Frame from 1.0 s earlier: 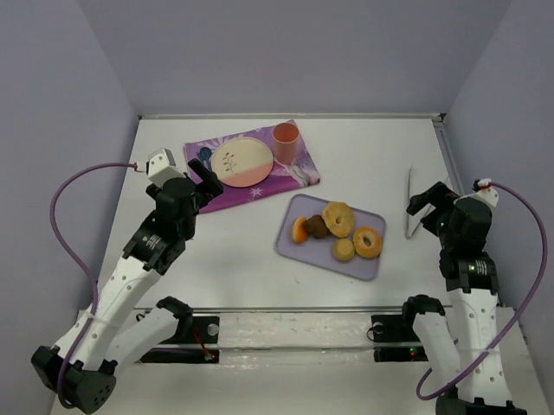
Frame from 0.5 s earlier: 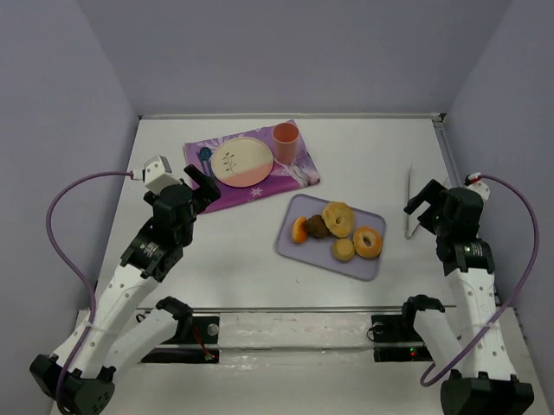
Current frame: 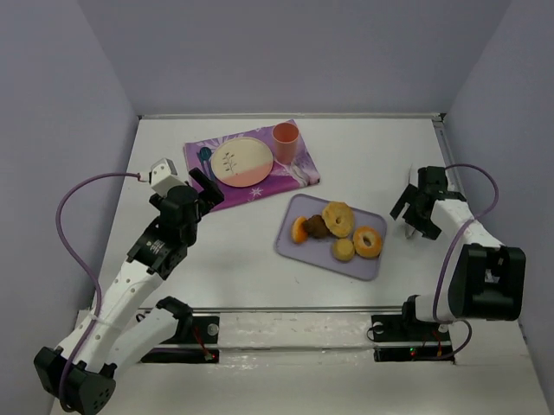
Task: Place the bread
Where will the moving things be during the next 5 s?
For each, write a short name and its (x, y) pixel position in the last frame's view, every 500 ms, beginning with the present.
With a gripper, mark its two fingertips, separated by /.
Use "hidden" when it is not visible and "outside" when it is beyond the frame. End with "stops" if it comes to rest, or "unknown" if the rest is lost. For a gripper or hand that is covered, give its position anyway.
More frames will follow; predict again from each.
pale yellow bagel: (338, 219) (338, 219) (338, 219) (338, 219) (338, 219) (338, 219) (338, 219) (338, 219) (338, 217) (336, 212) (315, 181)
metal tongs: (419, 201) (419, 201) (417, 195) (416, 192) (404, 196) (383, 210) (374, 229) (367, 233) (368, 236) (371, 236) (356, 203)
robot's right gripper: (399, 219)/(424, 234) (397, 211)/(421, 223) (406, 198)/(427, 210) (415, 191)/(420, 194) (397, 202)/(403, 206) (380, 214)/(392, 220) (370, 233)/(382, 240) (365, 237)/(375, 244) (365, 242)/(369, 245) (368, 240)/(371, 242) (371, 210)/(375, 211)

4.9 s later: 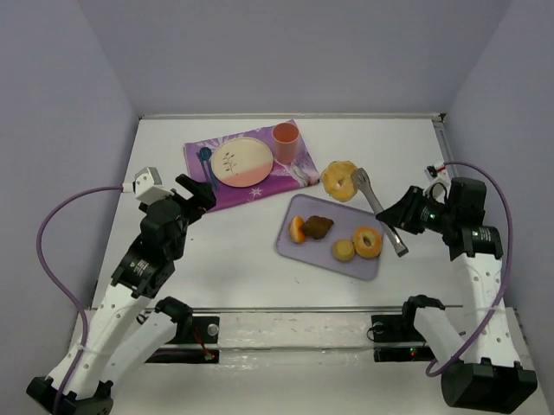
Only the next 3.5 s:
pale yellow bagel: (340, 181) (250, 182) (246, 161) stops
metal tongs: (379, 211) (295, 183) (276, 162) (271, 148) (315, 133) (390, 173) (406, 192) (403, 196)
robot's right gripper: (376, 215)/(380, 216) (300, 187)/(304, 186) (271, 161)/(276, 161) (270, 155)/(281, 153) (300, 128)/(308, 127) (400, 186)/(407, 190) (399, 190)/(424, 201) (426, 151)/(455, 166)

